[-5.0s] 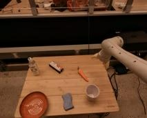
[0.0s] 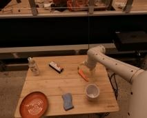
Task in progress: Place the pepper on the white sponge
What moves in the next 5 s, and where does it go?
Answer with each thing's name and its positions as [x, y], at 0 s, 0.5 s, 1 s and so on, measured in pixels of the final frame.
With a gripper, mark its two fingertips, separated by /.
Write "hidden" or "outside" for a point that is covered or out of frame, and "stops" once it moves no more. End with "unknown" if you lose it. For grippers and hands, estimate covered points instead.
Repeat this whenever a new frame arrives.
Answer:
robot's right gripper: [91, 74]/[80, 65] [90, 75]/[79, 66] [90, 73]/[77, 71] [89, 73]/[76, 72] [88, 73]/[75, 73] [88, 74]/[74, 73] [87, 74]/[74, 73] [87, 74]/[74, 73] [86, 74]/[73, 73] stops

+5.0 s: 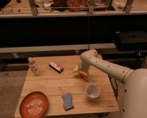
robot's right gripper: [86, 75]/[72, 73] [85, 75]/[72, 73] [85, 75]/[72, 73] [85, 75]/[72, 72] [84, 75]/[71, 72] [84, 75]/[71, 72] [83, 75]/[70, 72] [83, 74]/[70, 71] [83, 74]/[70, 71] [82, 74]/[70, 71] [82, 74]/[69, 70]

